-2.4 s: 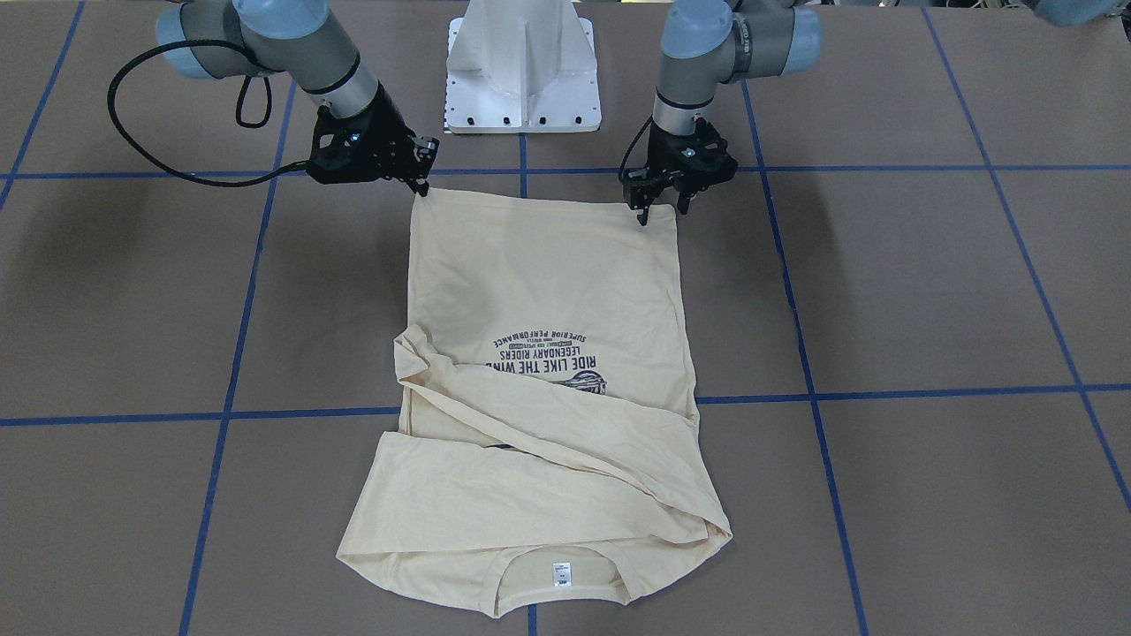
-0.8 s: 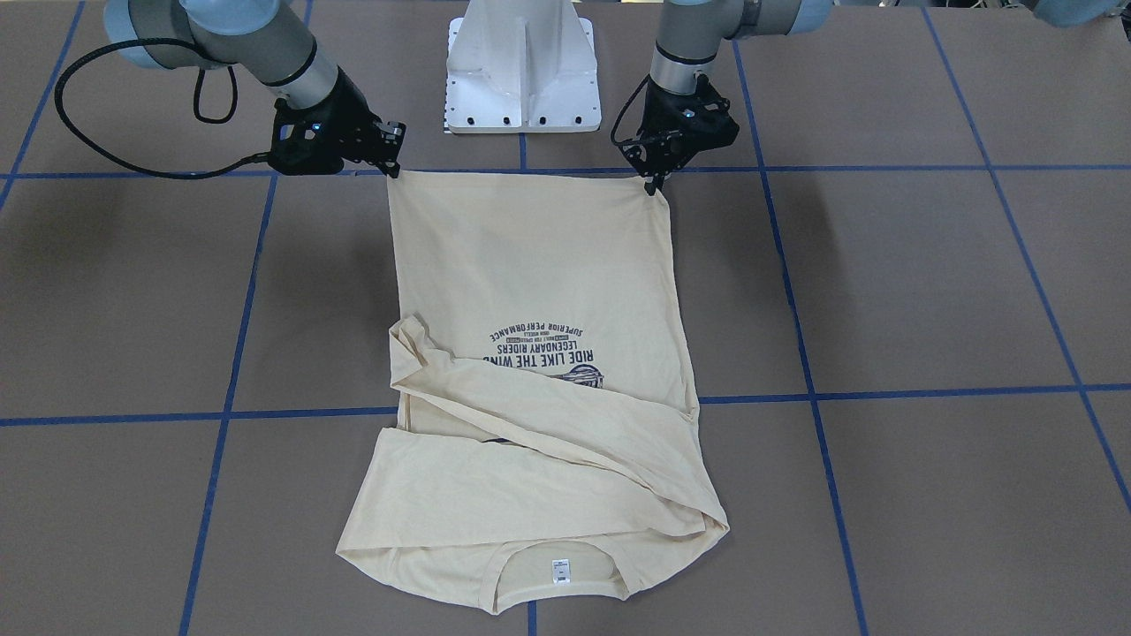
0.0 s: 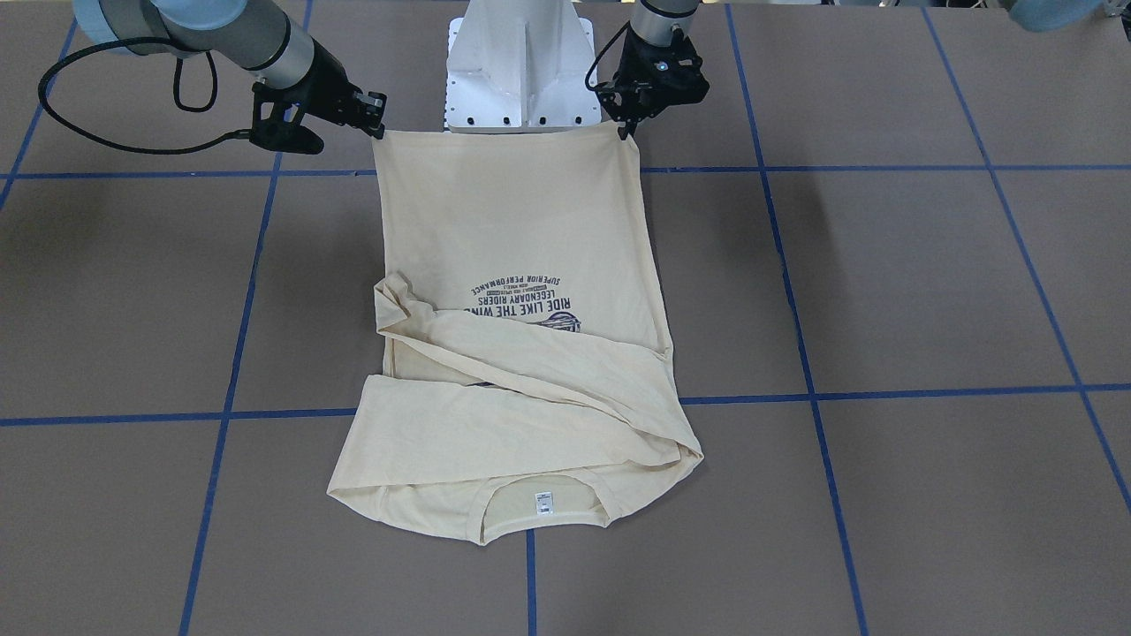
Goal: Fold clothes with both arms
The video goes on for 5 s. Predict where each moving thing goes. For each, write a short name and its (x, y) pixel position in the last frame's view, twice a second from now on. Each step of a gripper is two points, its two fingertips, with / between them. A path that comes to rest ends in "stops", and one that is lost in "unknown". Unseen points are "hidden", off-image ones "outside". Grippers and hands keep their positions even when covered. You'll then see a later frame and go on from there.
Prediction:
cream long-sleeved shirt: (516, 339) (519, 357) (520, 386) (520, 399) (520, 407) (520, 414) stops
robot's left gripper: (614, 129)/(612, 129) (630, 167)/(628, 167) (655, 230)/(653, 230) (673, 308)/(671, 308) (679, 370)/(677, 370) (674, 405)/(671, 405) (675, 414)/(673, 415) (677, 434)/(675, 435) (675, 449)/(672, 450) (690, 445)/(653, 454) (709, 437)/(649, 449)
robot's right gripper: (383, 140)/(383, 140) (386, 200)/(385, 199) (363, 261)/(363, 261) (354, 324)/(354, 324) (360, 366)/(359, 366) (376, 416)/(376, 416) (380, 448)/(380, 448) (371, 459)/(371, 459) (365, 465)/(364, 465) (371, 472)/(356, 466) (390, 467)/(337, 448)

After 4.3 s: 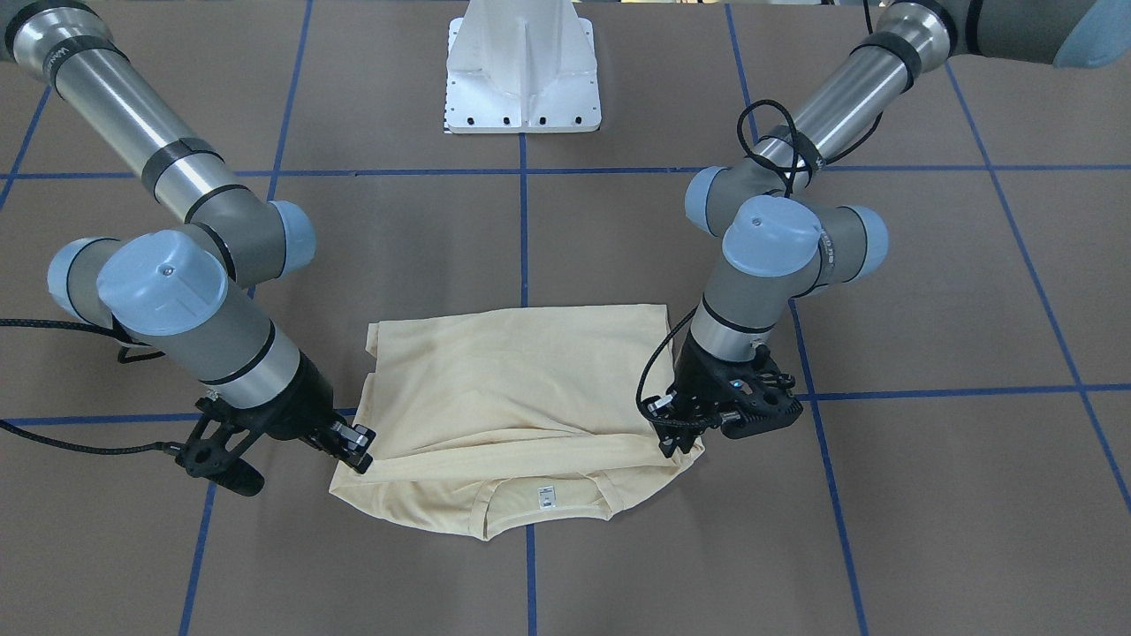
cream long-sleeved shirt: (520, 417) (520, 417) (520, 417) (520, 417) (520, 417) (520, 417) (520, 417) (520, 403) (522, 364) (524, 324) (526, 296)
robot's left gripper: (681, 448)/(663, 453) (705, 441)/(646, 454) (723, 417)/(664, 426) (743, 386)/(684, 392) (745, 377)/(686, 384) (752, 376)/(694, 384) (752, 375)/(694, 383) (754, 376)/(695, 384) (754, 375)/(696, 383) (756, 363)/(696, 372) (759, 357)/(700, 367)
robot's right gripper: (365, 467)/(364, 466) (381, 477)/(340, 461) (400, 415)/(346, 400) (401, 327)/(352, 318) (404, 328)/(355, 318) (412, 336)/(362, 326) (411, 343)/(363, 332) (401, 344)/(385, 340) (412, 317)/(409, 316) (470, 212)/(467, 212) (509, 148)/(500, 147)

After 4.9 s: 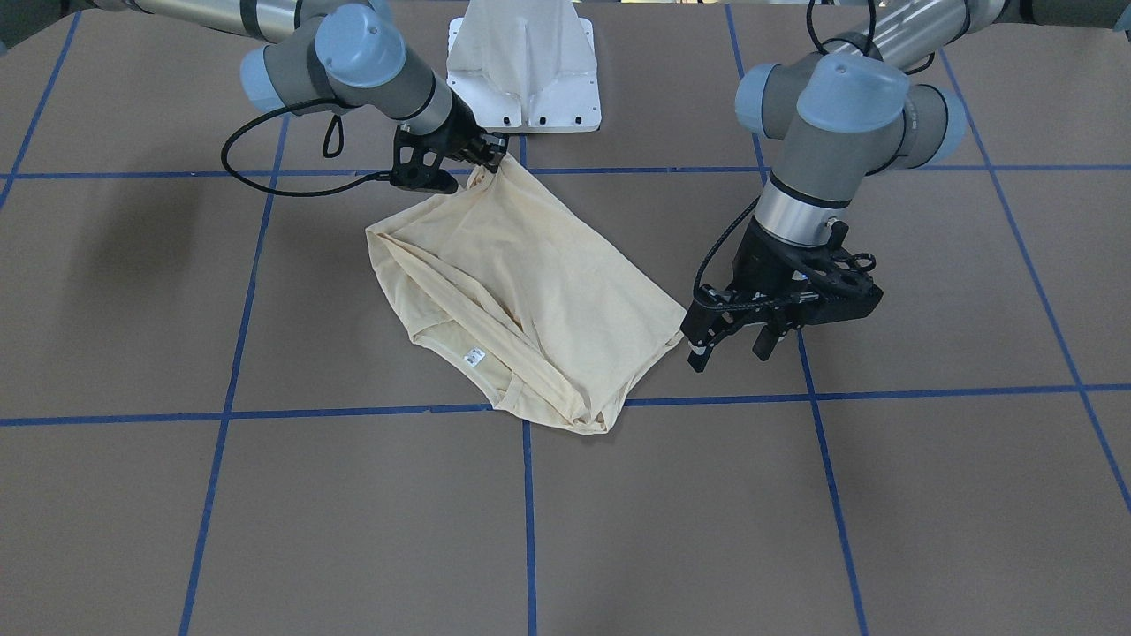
cream long-sleeved shirt: (525, 297) (527, 295) (530, 292) (532, 290) (532, 290) (532, 290) (532, 290) (531, 290) (528, 298) (523, 313) (518, 329)
robot's left gripper: (757, 358)/(698, 367) (753, 351)/(694, 359) (721, 303)/(671, 304) (687, 296)/(641, 300) (693, 311)/(648, 318) (698, 319)/(656, 326) (695, 320)/(656, 327) (678, 325)/(666, 327) (663, 326)/(661, 326) (647, 361)/(645, 362) (618, 413)/(616, 414)
robot's right gripper: (501, 160)/(496, 159) (527, 146)/(486, 146) (494, 214)/(439, 214) (458, 248)/(400, 250) (453, 252)/(396, 254) (452, 253)/(394, 255) (450, 255)/(392, 256) (445, 258)/(387, 259) (441, 260)/(383, 260) (434, 264)/(376, 263) (431, 264)/(374, 263)

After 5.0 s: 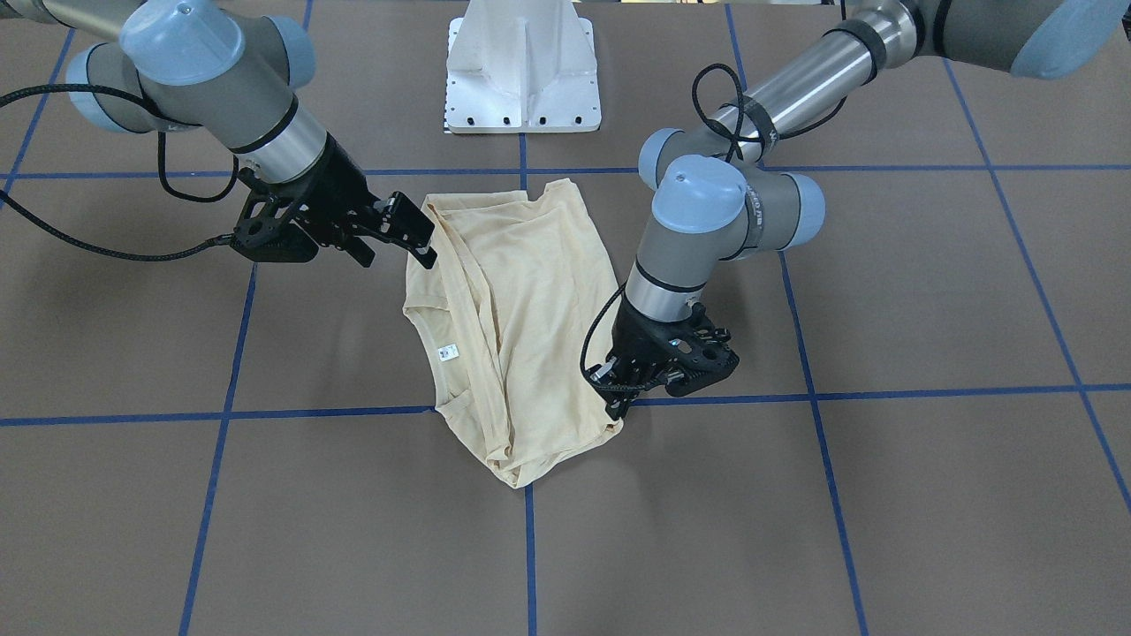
cream long-sleeved shirt: (518, 329) (522, 338) (525, 346) stops
robot's left gripper: (619, 412)/(617, 413) (607, 449)/(605, 450) (625, 460)/(607, 468) (691, 410)/(635, 424) (738, 347)/(679, 353) (743, 339)/(684, 345) (741, 339)/(683, 346) (738, 339)/(680, 345) stops
robot's right gripper: (432, 264)/(374, 263) (426, 270)/(369, 268) (434, 271)/(377, 270) (446, 264)/(384, 269) (483, 236)/(422, 245) (489, 241)/(433, 251) (476, 248)/(420, 258) (445, 261)/(388, 272) (398, 269)/(338, 281) (446, 281)/(382, 297) (502, 329)/(441, 347)

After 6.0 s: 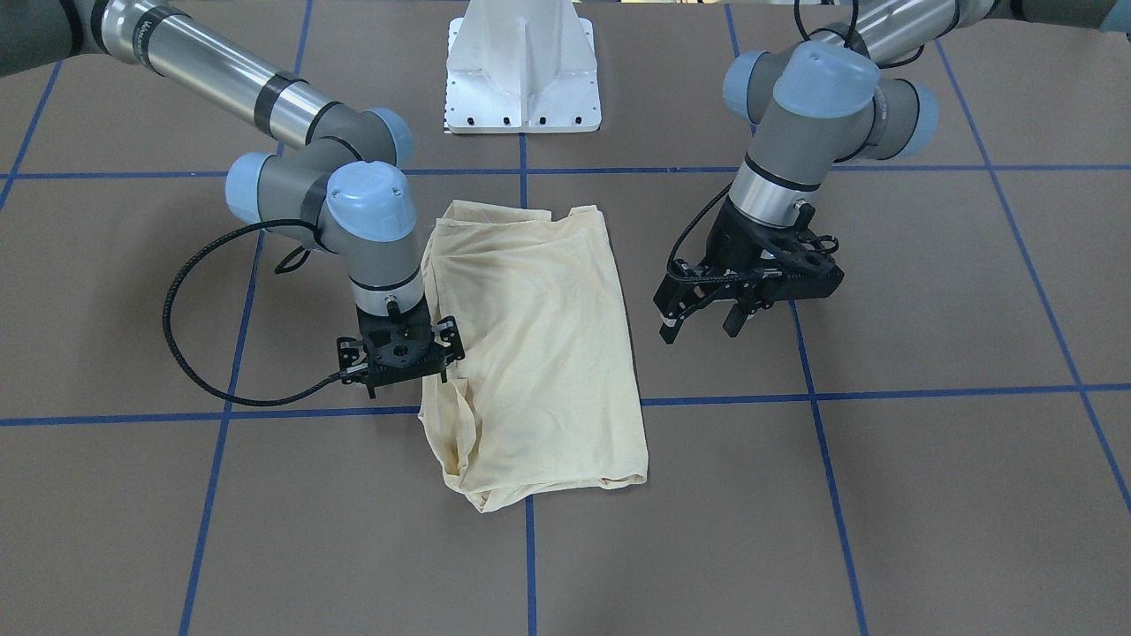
robot's left gripper: (726, 335)/(668, 340) (726, 334)/(667, 339) (725, 334)/(666, 338) (682, 288)/(631, 286) (632, 230)/(596, 226) (615, 216)/(579, 215) (602, 216)/(565, 218) (596, 220)/(563, 222) (583, 226)/(572, 227) stops
robot's right gripper: (441, 379)/(377, 394) (414, 394)/(346, 411) (467, 391)/(396, 406) (457, 293)/(393, 301) (448, 250)/(392, 257) (446, 243)/(392, 252) (448, 241)/(394, 249) (447, 241)/(393, 250) (446, 241)/(392, 250) (463, 235)/(413, 236) (495, 226)/(446, 219)

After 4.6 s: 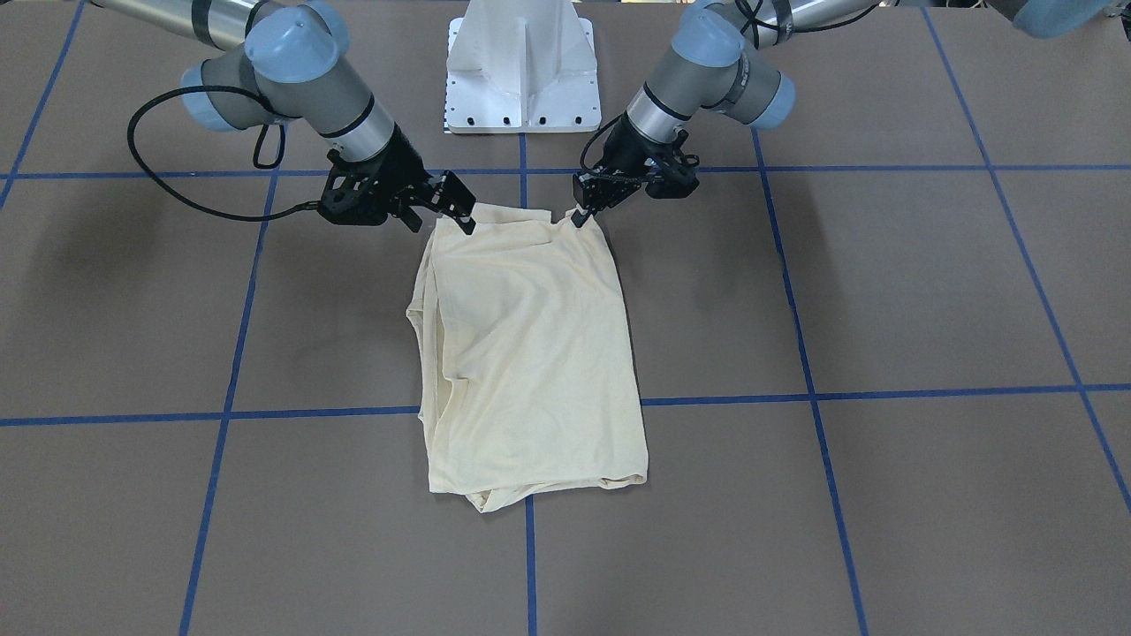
cream long-sleeved shirt: (528, 353) (528, 353) (528, 353) (528, 353) (528, 353) (528, 352) (528, 351) (528, 350) (521, 332) (513, 315) (514, 335)
robot's left gripper: (578, 226)/(575, 226) (578, 225)/(575, 225) (577, 224)/(574, 225) (577, 225)/(575, 225) (578, 225)/(575, 225) (579, 226)/(577, 227) (580, 227)/(578, 227) (580, 224)/(577, 224) (565, 199)/(563, 199) (563, 181)/(561, 181) (568, 218)/(565, 218)
robot's right gripper: (469, 233)/(420, 232) (495, 227)/(447, 220) (487, 234)/(439, 224) (482, 240)/(433, 228) (479, 243)/(431, 230) (477, 244)/(436, 233) (469, 243)/(461, 241) (467, 236)/(465, 236) (459, 202)/(456, 201) (453, 202)/(450, 201) (444, 236)/(441, 235)

